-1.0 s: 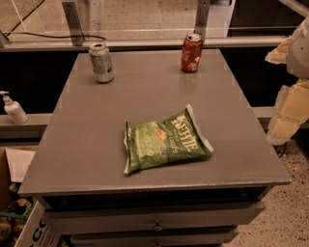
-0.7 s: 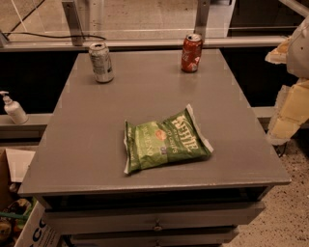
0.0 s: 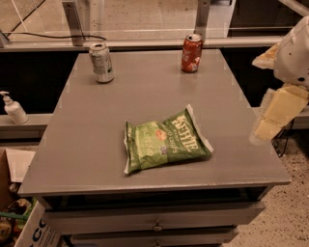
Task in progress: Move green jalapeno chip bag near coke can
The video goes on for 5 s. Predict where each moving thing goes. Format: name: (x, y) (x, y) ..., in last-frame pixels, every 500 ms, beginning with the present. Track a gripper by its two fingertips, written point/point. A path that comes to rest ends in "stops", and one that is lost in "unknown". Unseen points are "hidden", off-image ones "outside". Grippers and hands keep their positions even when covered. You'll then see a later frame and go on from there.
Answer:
green jalapeno chip bag: (166, 141) (166, 141) (166, 141) (165, 141) (165, 141) (165, 141) (167, 137) (171, 130) (175, 123) (196, 112) (211, 104)
robot gripper: (254, 141)/(253, 63) (233, 149)/(235, 75) (212, 157)/(217, 86) (195, 161)/(201, 97) (184, 157)/(190, 107) (174, 152)/(179, 117) (173, 144)/(177, 120) (178, 134)/(181, 119) (182, 123)/(184, 118) (202, 111)/(204, 106) (216, 102)/(218, 97)

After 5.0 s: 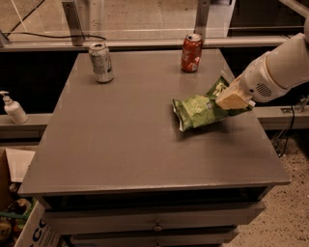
green jalapeno chip bag: (211, 104) (210, 96) (214, 85) (216, 76) (212, 72) (209, 73) (207, 73) (206, 75) stops
robot gripper: (216, 102)/(218, 97) (215, 93)/(217, 89) (218, 82)/(220, 78) (219, 73)/(221, 69) (216, 69)/(218, 65) (213, 71)/(215, 67) (210, 72)/(212, 68) (206, 79)/(212, 67) (201, 89)/(220, 57) (213, 91)/(239, 49) (234, 94)/(262, 47)

